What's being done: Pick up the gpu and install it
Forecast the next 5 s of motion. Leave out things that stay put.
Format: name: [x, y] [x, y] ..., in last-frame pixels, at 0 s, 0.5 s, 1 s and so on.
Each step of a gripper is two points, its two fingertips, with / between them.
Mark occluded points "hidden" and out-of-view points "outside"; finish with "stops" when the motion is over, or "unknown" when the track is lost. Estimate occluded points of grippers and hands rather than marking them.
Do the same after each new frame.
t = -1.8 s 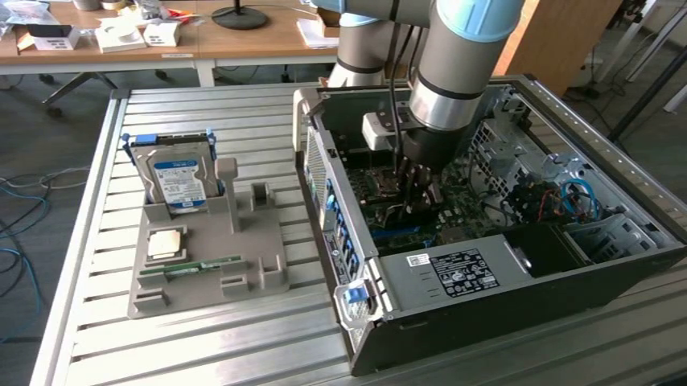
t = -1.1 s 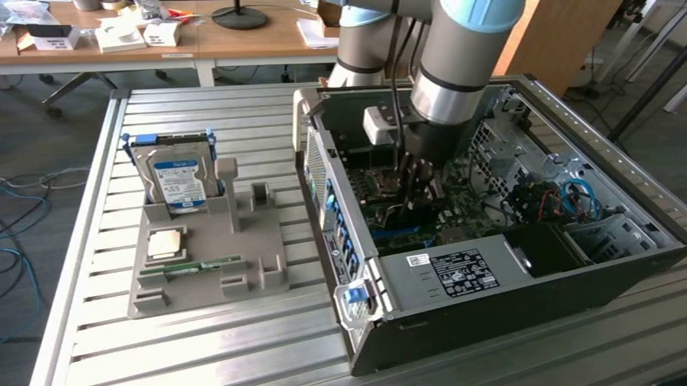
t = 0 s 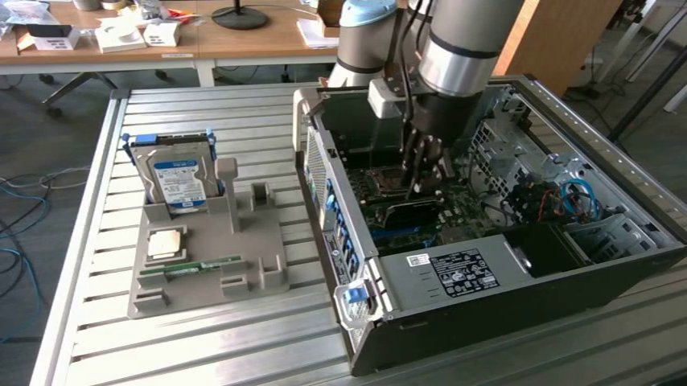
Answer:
black two-finger gripper: [412, 199]/[407, 186] [413, 194]/[408, 180] [414, 190]/[408, 176] [414, 187]/[409, 173] [414, 186]/[409, 172] [414, 186]/[409, 172] [414, 186]/[409, 172] [414, 186]/[409, 172] [413, 184]/[409, 174] stops

